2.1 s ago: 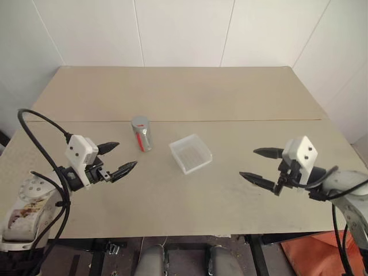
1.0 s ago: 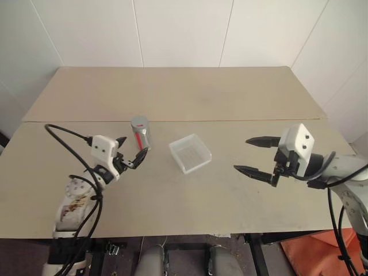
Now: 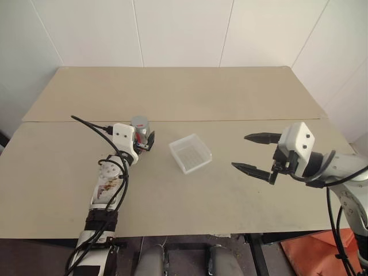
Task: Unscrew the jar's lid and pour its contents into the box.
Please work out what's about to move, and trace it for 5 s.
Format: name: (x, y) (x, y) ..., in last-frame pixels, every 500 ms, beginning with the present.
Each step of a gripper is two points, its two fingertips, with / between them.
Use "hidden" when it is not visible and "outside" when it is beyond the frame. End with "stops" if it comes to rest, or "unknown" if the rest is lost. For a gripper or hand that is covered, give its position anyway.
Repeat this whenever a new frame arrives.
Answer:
silver jar with red stripe: (143, 136) (146, 134) (158, 128) (179, 132) (179, 133) (176, 139) (175, 148) (174, 143) (176, 141) (169, 139) (174, 141)
grey lid with red arrow: (140, 122) (144, 119) (157, 112) (177, 115) (176, 116) (175, 123) (174, 133) (173, 127) (175, 125) (168, 123) (173, 125)
left gripper: (132, 125)/(154, 131) (138, 122)/(155, 126) (156, 114)/(169, 127) (177, 117)/(184, 134) (176, 118)/(185, 134) (175, 124)/(184, 141) (177, 131)/(183, 151) (175, 128)/(184, 144) (176, 127)/(185, 143) (170, 124)/(181, 139) (174, 126)/(185, 142)
right gripper: (244, 137)/(231, 163) (234, 131)/(222, 157) (195, 107)/(184, 135) (175, 103)/(163, 125) (173, 106)/(162, 124) (169, 112)/(165, 133) (166, 121)/(171, 151) (183, 110)/(173, 137) (171, 106)/(156, 128) (208, 102)/(193, 124) (198, 99)/(183, 123)

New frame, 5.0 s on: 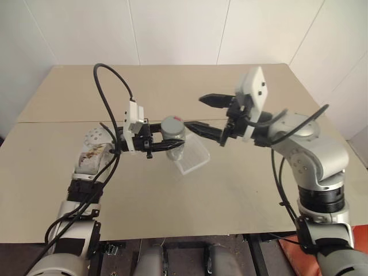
silver jar with red stripe: (174, 141) (174, 139) (173, 136) (174, 137) (175, 138) (175, 138) (173, 138) (174, 139) (173, 139) (171, 139) (174, 132)
grey lid with red arrow: (173, 125) (173, 122) (172, 120) (173, 121) (174, 121) (174, 121) (172, 121) (173, 122) (172, 123) (181, 104) (200, 107)
right gripper: (198, 99)/(183, 123) (190, 102)/(175, 127) (195, 105)/(181, 128) (195, 101)/(180, 124) (181, 104)/(168, 128) (183, 104)/(168, 129) (193, 103)/(180, 128) (183, 105)/(169, 129) (175, 110)/(163, 131) (182, 94)/(171, 110) (198, 93)/(185, 107)

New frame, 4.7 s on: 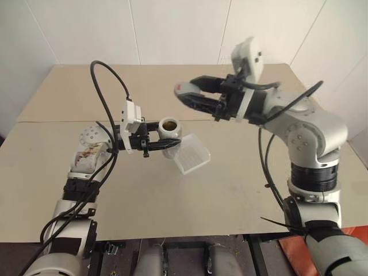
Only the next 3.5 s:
silver jar with red stripe: (170, 139) (177, 128) (183, 118) (191, 119) (194, 110) (158, 105) (139, 133) (137, 137)
grey lid with red arrow: (187, 92) (209, 117) (230, 143) (247, 163) (247, 163) hidden (247, 163) hidden
left gripper: (171, 125)/(181, 140) (180, 120)/(189, 131) (188, 116)/(196, 122) (197, 122)/(204, 125) (201, 114)/(207, 117) (154, 93)/(168, 103) (131, 124)/(147, 126) (124, 137)/(143, 146)
right gripper: (189, 82)/(177, 95) (204, 100)/(191, 115) (219, 117)/(206, 135) (231, 127)/(217, 147) (228, 129)/(213, 149) (227, 131)/(212, 151) (225, 129)/(210, 148) (226, 132)/(212, 151)

